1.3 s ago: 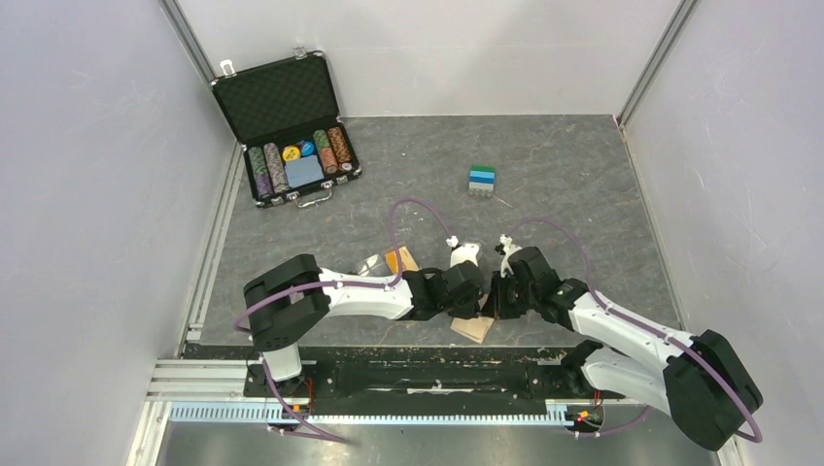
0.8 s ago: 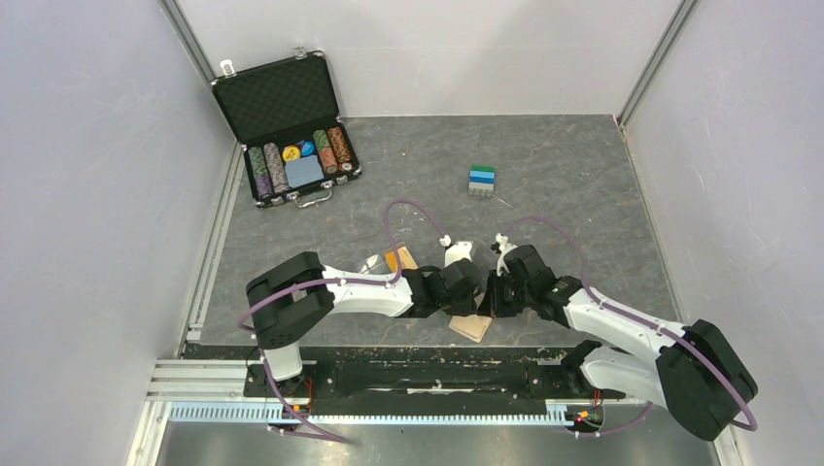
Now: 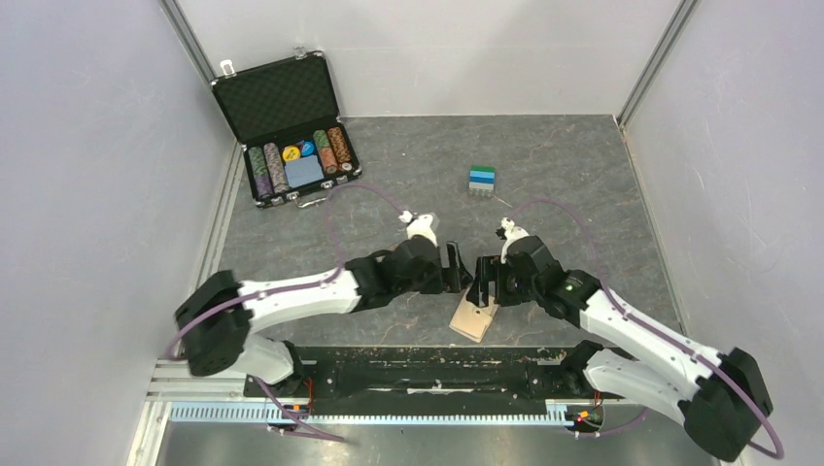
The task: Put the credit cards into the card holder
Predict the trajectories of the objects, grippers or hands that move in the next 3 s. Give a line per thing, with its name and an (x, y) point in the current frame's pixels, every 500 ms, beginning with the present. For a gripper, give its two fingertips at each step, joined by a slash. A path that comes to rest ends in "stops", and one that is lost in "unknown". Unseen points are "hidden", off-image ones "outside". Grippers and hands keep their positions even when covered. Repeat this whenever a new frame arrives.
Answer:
robot's left gripper: (442, 279)/(472, 279) (391, 263)/(409, 255) (368, 251)/(400, 245) (299, 220)/(329, 206) (296, 239)/(327, 232) (293, 228)/(325, 223) (293, 225)/(325, 221)
robot's right gripper: (468, 296)/(495, 293) (477, 287)/(509, 285) (490, 279)/(525, 277) (547, 248)/(582, 256) (550, 246)/(586, 248) (552, 227)/(590, 228) (552, 226)/(590, 227)

